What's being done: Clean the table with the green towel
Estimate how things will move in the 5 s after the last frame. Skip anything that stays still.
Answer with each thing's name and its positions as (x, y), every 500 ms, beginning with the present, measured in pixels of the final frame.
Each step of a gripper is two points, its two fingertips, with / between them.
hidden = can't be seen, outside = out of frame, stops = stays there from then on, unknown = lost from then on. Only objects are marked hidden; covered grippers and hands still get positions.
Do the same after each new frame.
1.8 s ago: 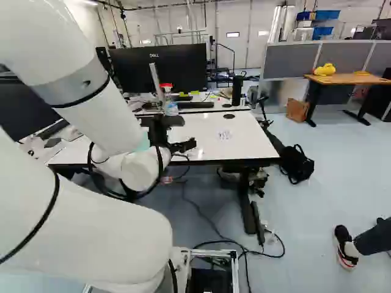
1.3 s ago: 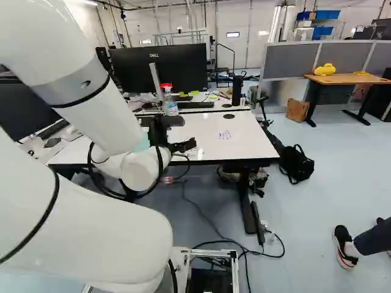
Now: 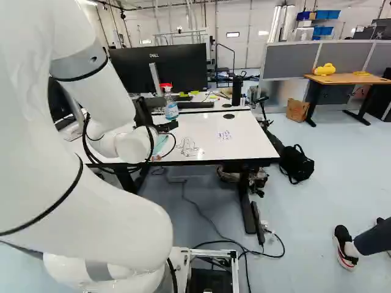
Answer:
robot's right gripper: (149, 125)/(175, 123) (140, 125)/(166, 122) (132, 124)/(158, 119) (130, 127)/(156, 123) (133, 134)/(158, 130) (139, 137)/(162, 134) (140, 141)/(163, 138) (140, 143)/(163, 140) (148, 143)/(156, 142) (150, 140)/(154, 140) (149, 135)/(152, 134)

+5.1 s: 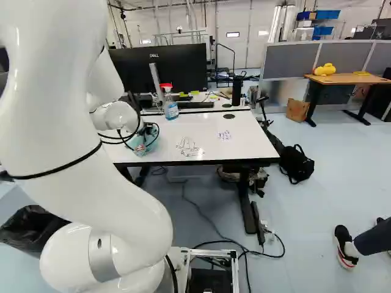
green towel: (143, 140) (148, 141) (155, 141) (165, 141) (174, 141) (183, 142) (188, 142) (187, 146) (187, 148) (184, 150) (181, 153)
robot's right gripper: (149, 134)/(151, 133) (153, 133)/(156, 132) (162, 133)/(164, 133) (170, 133)/(173, 133) (179, 133)/(182, 133) (188, 134)/(191, 134) (193, 135)/(196, 135) (193, 141)/(195, 141) (191, 147)/(194, 147) (191, 150)/(194, 151) (186, 152)/(189, 152)

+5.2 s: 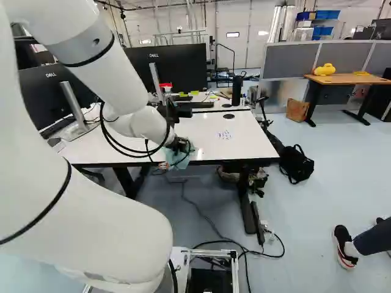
green towel: (179, 154) (173, 152) (176, 148) (181, 145) (186, 146) (188, 149) (186, 155) (181, 157) (175, 155) (169, 154) (173, 148)
robot's right gripper: (182, 151)/(185, 152) (177, 148)/(180, 148) (181, 143)/(184, 143) (187, 138)/(190, 139) (194, 141)/(197, 141) (196, 146)/(199, 147) (196, 152)/(198, 153) (188, 157)/(191, 157) (180, 153)/(183, 153) (177, 147)/(180, 148) (180, 142)/(183, 142)

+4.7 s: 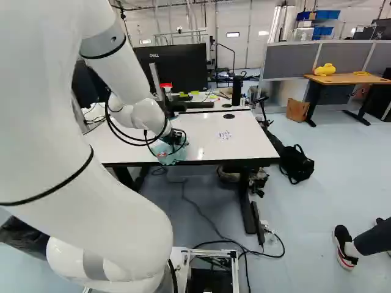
green towel: (169, 151) (176, 146) (180, 145) (179, 143) (174, 142) (169, 141) (166, 142) (166, 142) (167, 142) (173, 141) (179, 140)
robot's right gripper: (178, 145)/(180, 145) (182, 140)/(185, 140) (188, 139)/(191, 140) (185, 136)/(187, 136) (176, 134)/(178, 134) (167, 135)/(169, 135) (167, 136)/(170, 136) (168, 136)/(170, 136) (169, 135)/(171, 136) (177, 133)/(180, 133) (183, 132)/(186, 133)

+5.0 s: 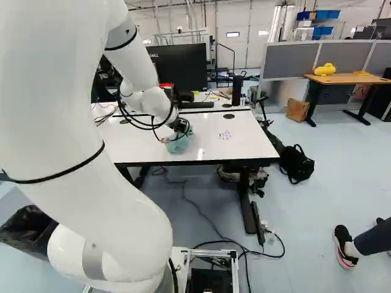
green towel: (179, 140) (178, 140) (178, 142) (177, 144) (175, 147) (177, 152) (182, 155) (192, 156) (196, 154) (196, 149) (193, 145)
robot's right gripper: (183, 132)/(186, 133) (183, 132)/(186, 133) (184, 137)/(187, 138) (183, 138)/(186, 138) (180, 142)/(183, 143) (184, 147)/(186, 148) (191, 152)/(193, 152) (200, 154)/(203, 154) (205, 150)/(207, 151) (204, 144)/(206, 145) (199, 139)/(201, 140)

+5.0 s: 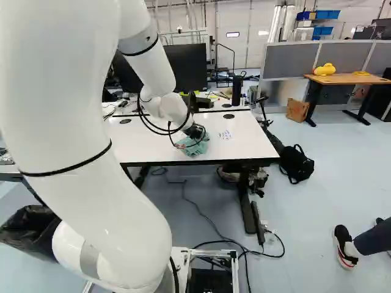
green towel: (193, 145) (186, 145) (180, 151) (183, 154) (192, 154) (193, 150) (190, 145) (182, 146) (172, 150) (169, 153) (169, 150)
robot's right gripper: (199, 139)/(201, 140) (190, 140)/(193, 140) (187, 145)/(190, 145) (191, 150)/(194, 150) (201, 150)/(204, 151) (202, 145)/(205, 146) (196, 141)/(198, 141) (187, 141)/(190, 141) (179, 145)/(181, 145) (177, 146)/(180, 146) (175, 141)/(178, 141)

